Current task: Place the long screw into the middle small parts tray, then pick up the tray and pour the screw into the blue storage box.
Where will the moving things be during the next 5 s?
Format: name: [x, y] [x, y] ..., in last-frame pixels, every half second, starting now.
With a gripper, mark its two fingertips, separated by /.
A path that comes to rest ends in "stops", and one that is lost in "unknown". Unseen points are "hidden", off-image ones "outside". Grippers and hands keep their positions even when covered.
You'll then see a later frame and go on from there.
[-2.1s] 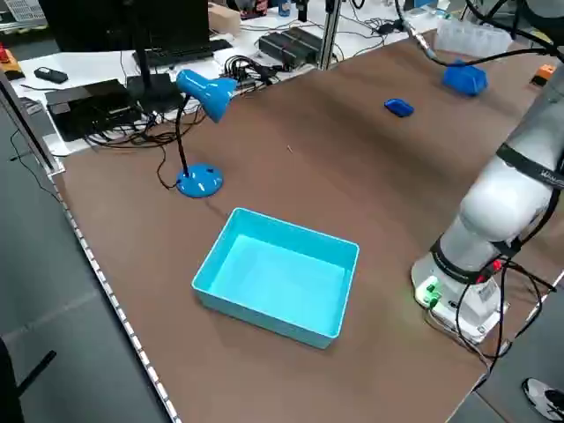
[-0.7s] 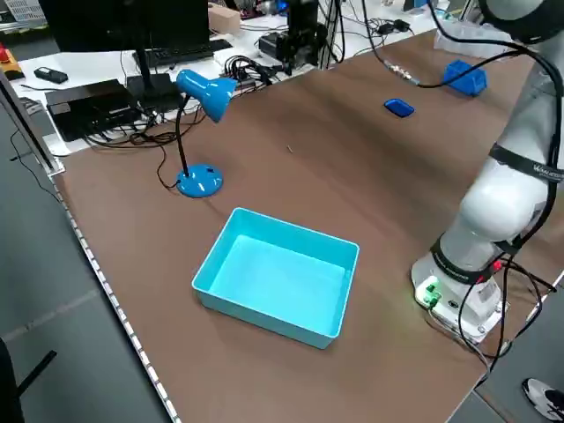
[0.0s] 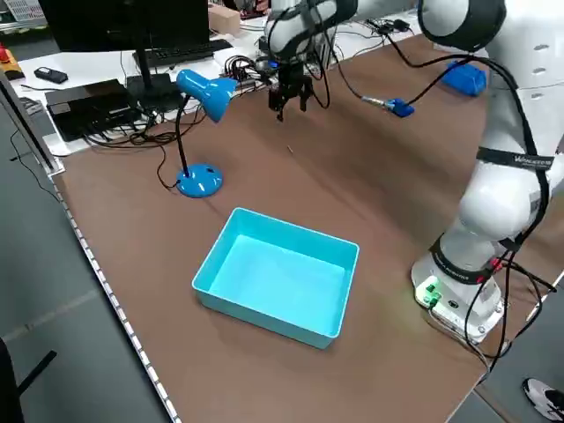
long screw: [290, 149] [290, 149] [290, 149] [290, 149] [290, 149] [290, 149] [295, 139] [301, 127] [308, 115] [351, 91] [382, 77]
left gripper: [280, 122]/[304, 111] [280, 135]/[302, 126] [280, 144]/[300, 135] [282, 150]/[298, 142] [283, 154]/[297, 148] [284, 154]/[295, 149] [291, 144]/[299, 140] [298, 130]/[304, 127] [306, 117]/[309, 115] [349, 94]/[352, 91] [380, 79]/[383, 77]

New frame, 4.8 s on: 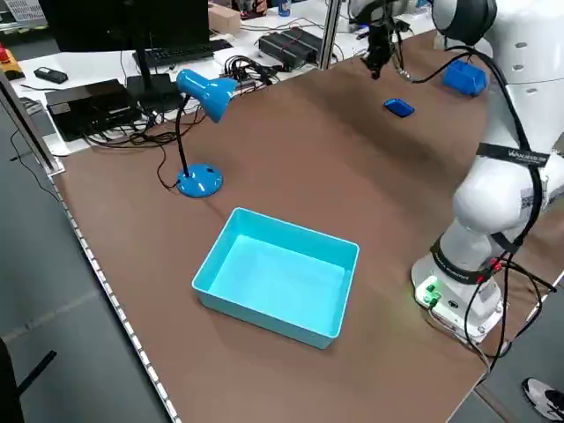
long screw: [376, 77] [389, 78] [392, 86] [393, 94] [396, 100] [398, 105] stops
left gripper: [375, 79]/[378, 77] [388, 79]/[391, 78] [390, 88]/[393, 86] [392, 96]/[395, 94] [389, 95]/[399, 90] [385, 92]/[403, 84] [371, 69]/[393, 60] [349, 35]/[373, 26] [329, 12]/[355, 4] [317, 10]/[344, 2] [311, 14]/[338, 6]
right gripper: outside outside outside outside outside outside outside [408, 90]/[415, 93] [406, 96]/[411, 99] [405, 100]/[410, 104] [405, 101]/[409, 105]

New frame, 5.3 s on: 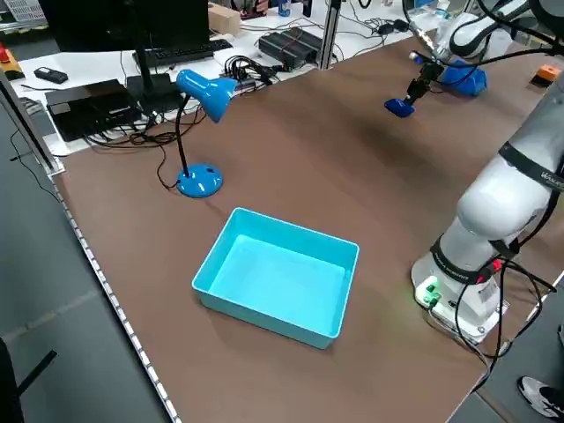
long screw: [398, 107] [398, 107] [398, 107] [397, 108] [398, 95] [399, 82] [405, 67] [421, 50] [440, 41] [454, 39] [465, 43]
small blue parts tray: [399, 108] [399, 108] [399, 108] [398, 108] [399, 96] [400, 83] [406, 68] [421, 50] [440, 41] [454, 39] [465, 43]
right gripper: [405, 102]/[409, 106] [405, 103]/[408, 106] [405, 103]/[408, 106] [405, 103]/[407, 106] [405, 91]/[408, 94] [406, 79]/[408, 81] [412, 63]/[415, 66] [427, 44]/[430, 47] [445, 36]/[448, 38] [458, 34]/[462, 36] [468, 37]/[471, 39]

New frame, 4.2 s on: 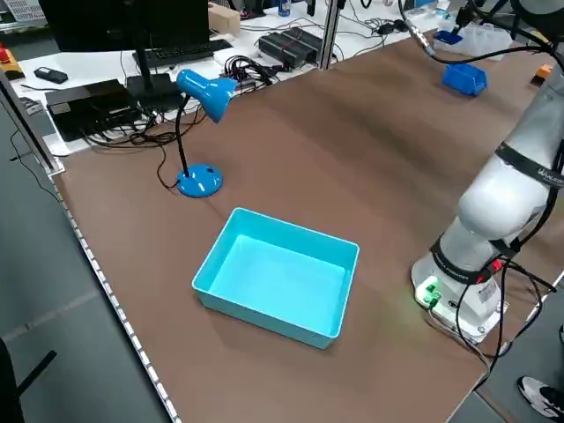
long screw: [448, 37] [458, 41] [469, 44] [475, 47] [479, 49] [481, 50] [479, 51] stops
small blue parts tray: [448, 37] [459, 41] [470, 44] [476, 47] stops
right gripper: [452, 33]/[456, 34] [462, 36]/[466, 37] [472, 39]/[475, 40] [478, 40]/[481, 42] [480, 41]/[484, 42] [481, 41]/[485, 42] [480, 40]/[483, 41] [479, 39]/[481, 41] stops

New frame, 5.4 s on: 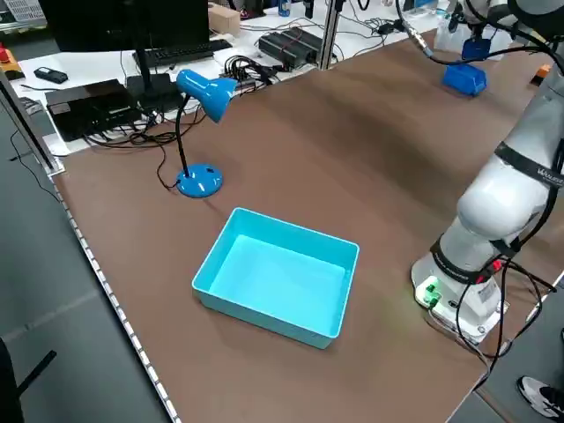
small blue parts tray: [477, 50] [477, 51] [472, 52] [461, 52] [436, 65] [402, 88] [387, 104] [386, 109] stops
right gripper: [475, 39]/[478, 41] [474, 40]/[477, 42] [470, 41]/[473, 43] [462, 41]/[465, 43] [439, 56]/[442, 58] [406, 81]/[409, 83] [393, 97]/[395, 99] [397, 87]/[401, 90] [405, 63]/[411, 66] [413, 38]/[422, 43] outside

